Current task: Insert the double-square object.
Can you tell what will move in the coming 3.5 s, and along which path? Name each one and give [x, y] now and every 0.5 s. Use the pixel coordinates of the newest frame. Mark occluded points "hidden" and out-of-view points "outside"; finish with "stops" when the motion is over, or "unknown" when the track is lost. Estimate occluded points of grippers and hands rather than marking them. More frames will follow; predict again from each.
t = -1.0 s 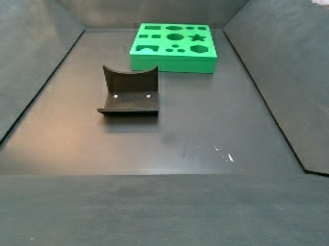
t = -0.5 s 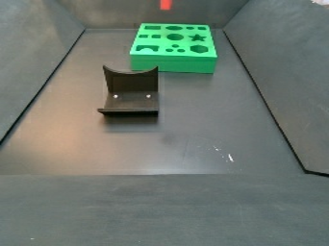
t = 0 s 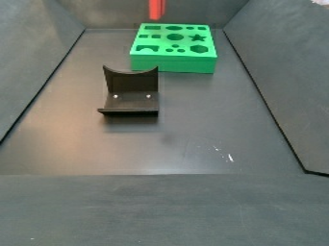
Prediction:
red double-square peg: [157, 8] [150, 10] [145, 12] [144, 13] [144, 14] [145, 15] [149, 16] [152, 18]

